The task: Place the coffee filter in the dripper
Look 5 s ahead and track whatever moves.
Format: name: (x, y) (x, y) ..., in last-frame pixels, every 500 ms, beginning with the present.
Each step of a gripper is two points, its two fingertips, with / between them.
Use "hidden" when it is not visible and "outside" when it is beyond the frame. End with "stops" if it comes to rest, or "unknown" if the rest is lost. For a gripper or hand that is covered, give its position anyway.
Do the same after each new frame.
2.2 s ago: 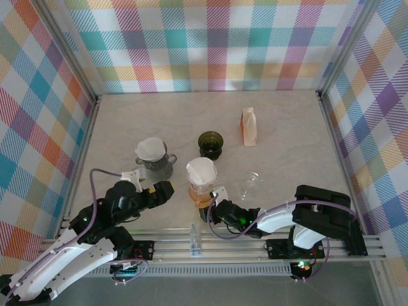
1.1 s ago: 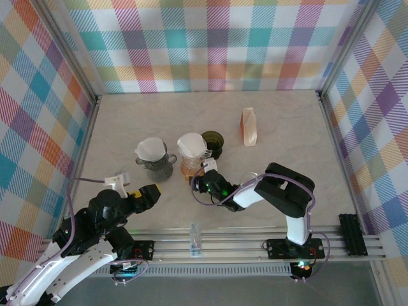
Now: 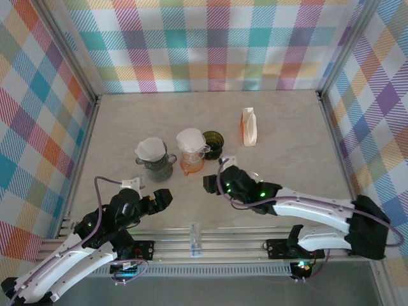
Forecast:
clear glass carafe: (250, 187) (250, 187) (243, 190) (230, 195) (227, 197) stops
robot's right gripper: (206, 177)/(221, 174) (251, 162)/(267, 167) (239, 172)/(253, 175) (222, 182)/(237, 184) (228, 163)/(242, 164) (217, 141)/(229, 140) (210, 143)/(221, 142) (205, 145)/(215, 143) (214, 142)/(226, 142) (219, 142)/(227, 143) (222, 141)/(224, 141)

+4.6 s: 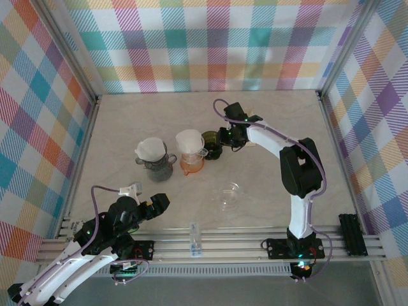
dark green dripper: (210, 145) (212, 144) (228, 148) (239, 157) (232, 179) (231, 184) stops
robot's right gripper: (219, 142)/(226, 143) (223, 141)/(224, 141) (242, 141)/(242, 141) (254, 151)/(255, 151) (244, 176)/(245, 176) (243, 180)/(244, 180) (237, 179)/(250, 180) (242, 156)/(257, 157) (246, 132)/(254, 133) (246, 128)/(251, 128) (248, 127)/(249, 127)

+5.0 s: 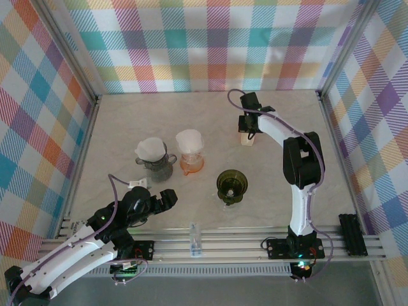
white paper coffee filter: hidden (251, 122) (257, 137) (256, 163) (244, 175) (234, 179) (232, 179) stops
robot's left gripper: (156, 201)/(174, 194) (156, 201)/(174, 194) (158, 198)/(176, 192) (161, 195)/(180, 191) (167, 194)/(186, 190) (169, 193)/(187, 190) (171, 193)/(189, 190) (178, 183)/(196, 180) (181, 180)/(200, 177) (188, 179)/(206, 177) (200, 179)/(218, 178)
robot's right gripper: (248, 127)/(249, 127) (252, 127)/(252, 127) (258, 140)/(258, 140) (256, 165)/(256, 165) (243, 176)/(244, 176) (230, 177)/(231, 177) (224, 177)/(233, 174) (234, 175)/(248, 173) (233, 175)/(241, 175) (240, 176)/(241, 176) (238, 179)/(239, 178)

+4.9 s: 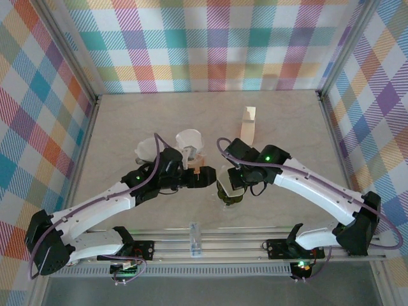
robot's left gripper: (198, 177)/(216, 175) (206, 182)/(223, 182) (210, 184)/(222, 184) (210, 184)/(222, 184) (210, 184)/(222, 184) (210, 184)/(223, 184) (210, 184)/(222, 183) stops
robot's right gripper: (238, 179)/(238, 179) (238, 179)/(239, 179) (238, 181)/(240, 180) (234, 179)/(250, 174) (231, 183)/(249, 178) (230, 187)/(248, 182) stops

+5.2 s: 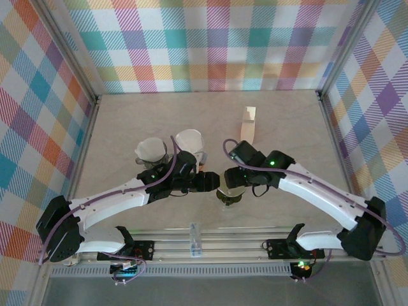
grey glass carafe: (159, 168) (159, 168) (159, 168) (159, 168) (159, 168) (159, 168) (160, 167) (161, 167) (164, 165) (169, 160) (171, 158)
grey dripper with white filter: (152, 152) (152, 152) (152, 152) (152, 152) (152, 152) (152, 152) (152, 152) (153, 152) (156, 149) (162, 144) (166, 142)
robot's left gripper: (210, 183)/(220, 182) (210, 183)/(220, 182) (210, 183)/(220, 182) (207, 180)/(221, 179) (174, 175)/(184, 172) (152, 193)/(154, 191) (142, 183)/(142, 183) (146, 176)/(146, 176) (150, 173)/(150, 173) (158, 170)/(158, 170) (160, 170)/(160, 170)
robot's right gripper: (231, 179)/(250, 175) (242, 176)/(261, 173) (239, 171)/(258, 168) stops

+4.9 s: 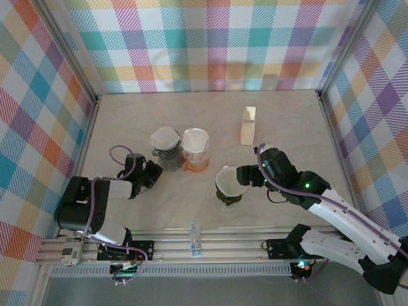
orange glass carafe: (196, 161) (196, 161) (196, 161) (202, 161) (208, 161) (211, 161) stops
clear dripper with white filter: (195, 143) (195, 143) (195, 143) (201, 143) (207, 143) (211, 143) stops
grey glass carafe: (171, 158) (170, 158) (170, 158) (176, 159) (181, 160) (185, 160) stops
grey dripper with white filter: (166, 142) (165, 142) (166, 142) (172, 143) (178, 144) (182, 144) stops
robot's left gripper: (161, 170)/(162, 170) (150, 164)/(150, 164) (155, 153)/(155, 153) (165, 154)/(165, 154) (172, 155)/(172, 155) (165, 161)/(165, 161) (147, 162)/(155, 155) (124, 172)/(142, 157) (113, 154)/(135, 145) (121, 153)/(142, 148) (124, 155)/(146, 151)
robot's right gripper: (240, 170)/(260, 167) (241, 170)/(260, 167) (243, 170)/(263, 167) (243, 170)/(263, 168) (244, 169)/(264, 167) (248, 170)/(269, 168) (248, 172)/(272, 171) (249, 169)/(274, 168) (254, 170)/(278, 169) (256, 168)/(281, 168) (262, 158)/(287, 161)

